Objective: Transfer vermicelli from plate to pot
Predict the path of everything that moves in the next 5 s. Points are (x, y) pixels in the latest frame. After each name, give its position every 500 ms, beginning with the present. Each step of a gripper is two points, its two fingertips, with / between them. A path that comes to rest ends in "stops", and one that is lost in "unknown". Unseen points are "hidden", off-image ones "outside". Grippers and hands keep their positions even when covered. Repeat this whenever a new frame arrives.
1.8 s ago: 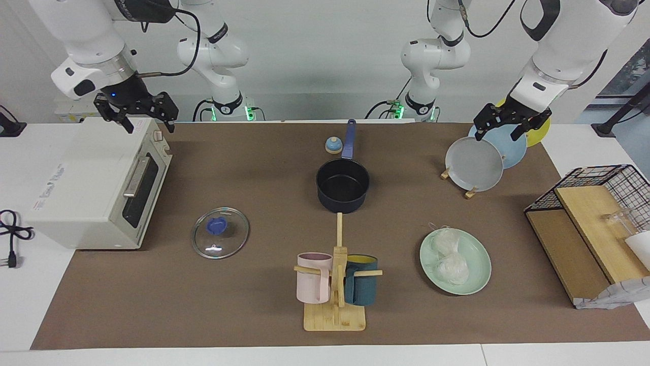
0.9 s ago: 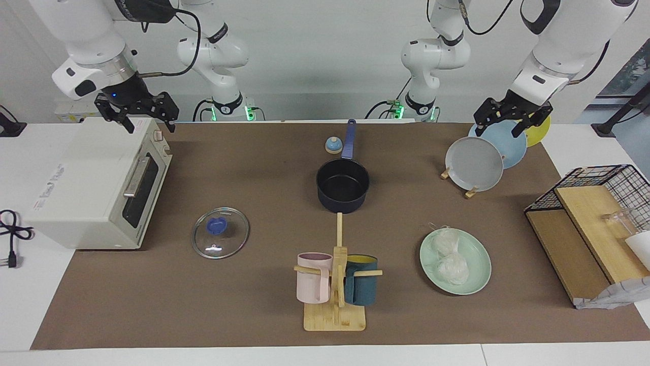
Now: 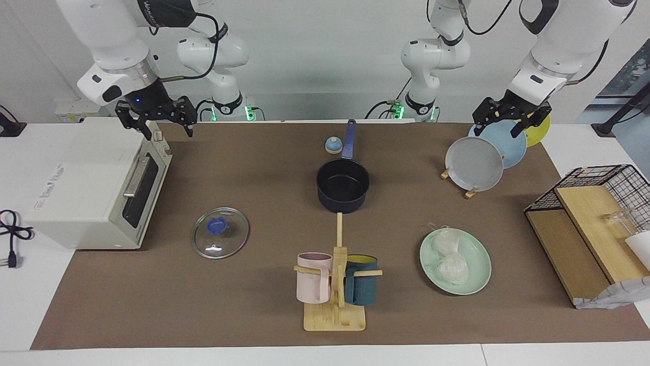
glass lid with blue knob: (220, 233) (220, 233) (220, 233) (220, 233) (221, 233) (221, 230) (215, 223) (214, 217) stops
white vermicelli bundle: (449, 257) (449, 257) (449, 257) (449, 258) (449, 260) (451, 262) (453, 254) (422, 192) (369, 165) (350, 177) (343, 187)
robot's left gripper: (476, 133)/(511, 134) (480, 138)/(514, 138) (464, 183)/(496, 184) (446, 235)/(476, 236) (433, 244)/(461, 246) (445, 248)/(453, 248) (449, 234)/(454, 234) (412, 160)/(417, 160) (345, 152)/(349, 152) (337, 171)/(341, 171) (338, 182)/(342, 181)
robot's right gripper: (165, 152)/(203, 149) (193, 217)/(227, 214) (194, 237)/(226, 234) (202, 235)/(232, 232) (206, 233)/(230, 231) (207, 232)/(228, 230) (200, 221)/(223, 219) (199, 216)/(221, 213) stops

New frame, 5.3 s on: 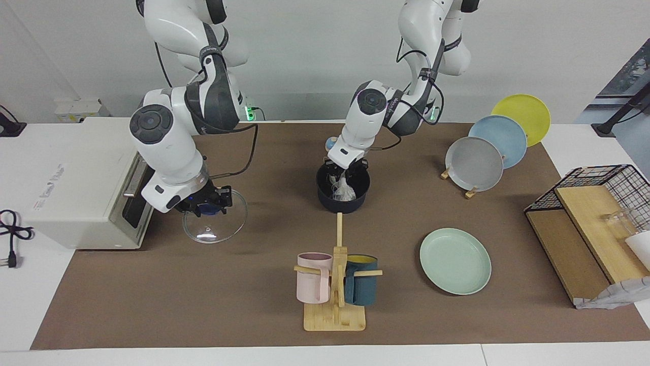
glass lid with blue knob: (214, 216) (285, 191) (345, 180) (343, 185) (345, 184) (345, 182) stops
robot's left gripper: (340, 181)/(356, 180) (425, 159)/(455, 157) (463, 136)/(495, 135) (465, 133)/(497, 131) (466, 139)/(498, 137) stops
robot's right gripper: (203, 214)/(225, 211) (267, 189)/(289, 188) (335, 173)/(356, 173) (334, 181)/(354, 182) (336, 177)/(355, 178) (333, 175)/(352, 176) (333, 176)/(352, 177) (324, 179)/(353, 180) (259, 172)/(294, 175) (190, 132)/(227, 135) (152, 126)/(191, 127)

